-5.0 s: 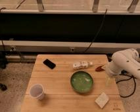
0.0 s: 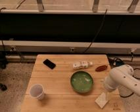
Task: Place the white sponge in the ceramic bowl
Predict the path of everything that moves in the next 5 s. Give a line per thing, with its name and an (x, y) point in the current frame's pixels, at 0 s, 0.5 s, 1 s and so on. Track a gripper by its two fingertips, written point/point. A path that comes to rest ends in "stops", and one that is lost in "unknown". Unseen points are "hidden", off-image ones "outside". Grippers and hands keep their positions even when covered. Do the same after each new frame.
robot's right gripper: (106, 99)/(98, 83) (107, 101)/(99, 84) (108, 102)/(99, 86) (108, 103)/(100, 87) (109, 104)/(100, 88) (109, 105)/(100, 88) (109, 105)/(100, 89) (109, 106)/(100, 90) (109, 107)/(101, 90) stops

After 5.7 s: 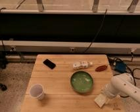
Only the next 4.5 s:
white sponge: (101, 100) (100, 98) (98, 97) (97, 95) (95, 93) (94, 92) (92, 90) (91, 88) (89, 87) (89, 86)
robot's right gripper: (104, 101)/(100, 94) (102, 98)/(101, 97) (103, 96)/(102, 95) (103, 93)/(103, 92) (102, 91)/(101, 90) (100, 89)/(99, 88) (97, 87)/(96, 86) (94, 85)/(93, 84) (90, 83)/(90, 82) (89, 82)/(88, 81)

